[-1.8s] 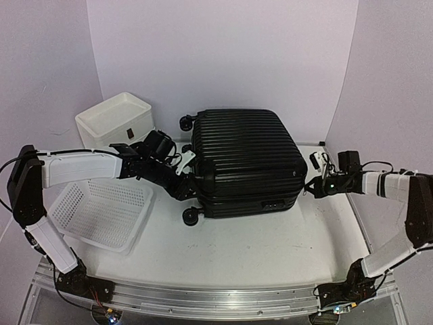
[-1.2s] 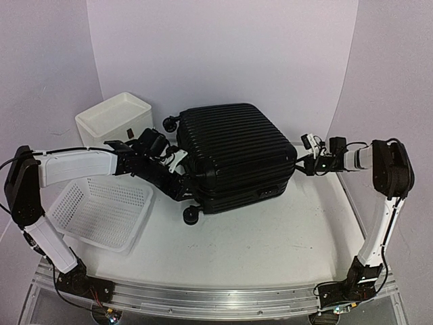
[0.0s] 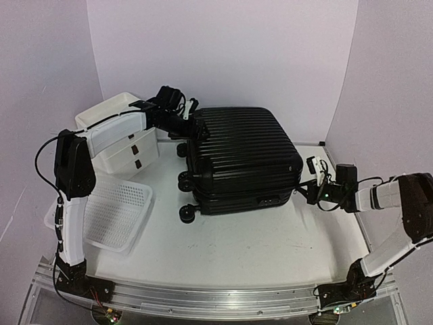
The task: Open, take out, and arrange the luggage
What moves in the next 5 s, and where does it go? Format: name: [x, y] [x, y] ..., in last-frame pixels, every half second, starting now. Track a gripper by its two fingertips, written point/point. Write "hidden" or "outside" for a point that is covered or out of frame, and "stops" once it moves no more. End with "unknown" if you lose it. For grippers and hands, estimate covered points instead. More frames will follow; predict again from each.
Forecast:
black ribbed suitcase: [240, 161] [240, 167] [240, 168] [240, 168] [241, 169] [241, 169] [241, 170] [240, 171] [243, 172] stops
robot's left gripper: [191, 137]/[210, 138] [196, 132]/[212, 139] [170, 135]/[194, 126] [170, 179]/[185, 152] [175, 187]/[185, 162] [178, 192]/[185, 179] [177, 188]/[184, 176] [174, 185]/[182, 173] [172, 173]/[183, 164] [172, 167]/[183, 159] [174, 160]/[185, 154]
robot's right gripper: [296, 186]/[296, 186] [293, 205]/[293, 205] [294, 208]/[294, 208] [293, 209]/[293, 209] [294, 210]/[294, 210] [295, 210]/[295, 210] [298, 212]/[298, 212] [297, 204]/[297, 204] [297, 187]/[297, 187] [313, 168]/[313, 168] [308, 160]/[308, 160]

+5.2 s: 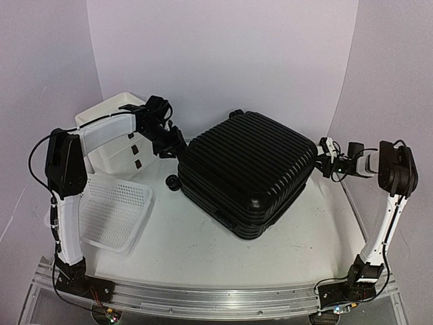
black ribbed suitcase: [246, 173] [245, 176] [244, 180] [244, 178] [244, 175] [243, 171] [242, 169] [246, 175] [229, 190] [223, 194] [226, 192]
robot's left gripper: [177, 156]/[188, 151] [186, 143]/[200, 140] [164, 140]/[189, 139] [181, 185]/[206, 172] [182, 172]/[202, 166] [185, 165]/[205, 159] [182, 157]/[206, 154] [181, 151]/[202, 145] [190, 140]/[210, 139] [158, 144]/[183, 141] [153, 191]/[175, 169]
robot's right gripper: [308, 160]/[308, 160] [321, 174]/[321, 174] [317, 189]/[317, 189] [315, 193]/[315, 193] [316, 188]/[316, 188] [306, 163]/[306, 163] [284, 145]/[284, 145] [300, 166]/[300, 166] [289, 211]/[289, 211] [293, 217]/[293, 217] [292, 214]/[292, 214]

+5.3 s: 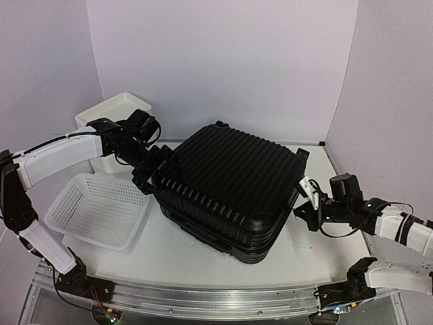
black ribbed suitcase: [229, 191] [231, 184] [234, 177] [229, 176] [224, 175] [219, 179] [218, 183] [217, 183] [216, 181] [212, 183] [212, 183]
robot's left gripper: [159, 192]/[179, 168] [164, 188]/[182, 167] [164, 182]/[184, 163] [166, 165]/[190, 153] [164, 148]/[187, 152] [238, 154]/[255, 178] [239, 160]/[252, 186] [239, 166]/[250, 193] [258, 163]/[264, 194] [278, 168]/[276, 199] [281, 172]/[277, 200]
robot's right gripper: [296, 211]/[296, 211] [309, 190]/[309, 190] [307, 165]/[307, 165] [301, 156]/[301, 156] [297, 167]/[297, 167] [287, 191]/[287, 191] [291, 199]/[291, 199] [295, 187]/[295, 187] [286, 194]/[286, 194] stops

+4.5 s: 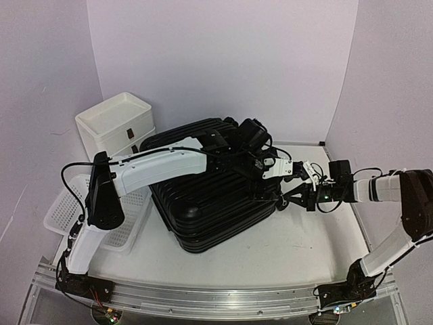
robot's left gripper: [278, 168]/[276, 200] [281, 172]/[278, 200] [279, 173]/[276, 201] [278, 173]/[276, 201] [277, 170]/[278, 197] [276, 169]/[278, 196] [264, 156]/[271, 183] [255, 145]/[263, 174] [266, 160]/[272, 189] [271, 168]/[276, 197] [271, 168]/[275, 197]
robot's right gripper: [285, 197]/[285, 197] [287, 195]/[287, 195] [290, 182]/[290, 182] [293, 182]/[296, 177] [285, 198]/[284, 189] [285, 191]/[282, 185] [280, 194]/[279, 190] [279, 196]/[279, 195] [282, 196]/[282, 196] [283, 194]/[283, 194] [279, 195]/[279, 193]

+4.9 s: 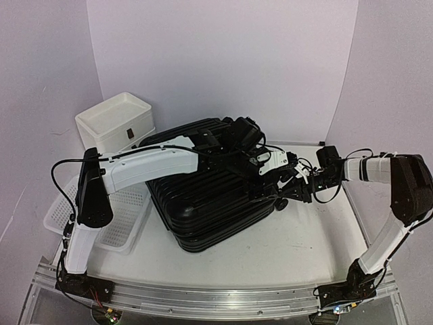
black ribbed suitcase: [211, 183] [211, 183] [211, 182] [209, 178] [207, 175] [210, 183] [212, 188] [213, 186] [213, 184] stops
robot's left gripper: [271, 168]/[275, 197] [270, 168]/[274, 198] [269, 168]/[272, 194] [262, 167]/[265, 192] [254, 164]/[259, 191] [272, 162]/[278, 192] [279, 175]/[279, 203] [277, 175]/[276, 199] [276, 180]/[274, 208] [248, 164]/[259, 190] [170, 148]/[193, 156]
robot's right gripper: [279, 195]/[279, 193] [280, 193]/[280, 193] [281, 190]/[281, 190] [282, 179]/[282, 179] [273, 169]/[273, 169] [279, 195]/[279, 195] [281, 203]/[281, 203] [281, 195]/[281, 195] [288, 180]/[288, 180] [290, 183]/[291, 180] [295, 169]/[312, 173]

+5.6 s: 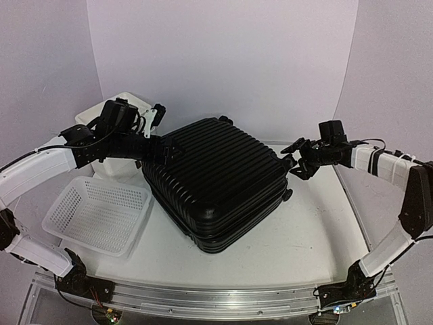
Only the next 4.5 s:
black ribbed suitcase: [214, 182] [225, 179] [249, 171] [255, 169] [255, 169] [258, 174] stops
robot's left gripper: [159, 148]/[183, 152] [157, 149]/[180, 153] [168, 147]/[191, 149] [180, 132]/[197, 126] [194, 140]/[208, 136] [195, 154]/[208, 149] [173, 155]/[181, 150] [180, 177]/[188, 166] [188, 180]/[193, 166] [193, 186]/[197, 171]
robot's right gripper: [282, 152]/[290, 170] [282, 156]/[286, 167] [313, 142]/[317, 151] [328, 151]/[346, 167] [288, 174]/[302, 193] [293, 183]/[312, 199] [301, 188]/[321, 203] [305, 178]/[327, 186] stops

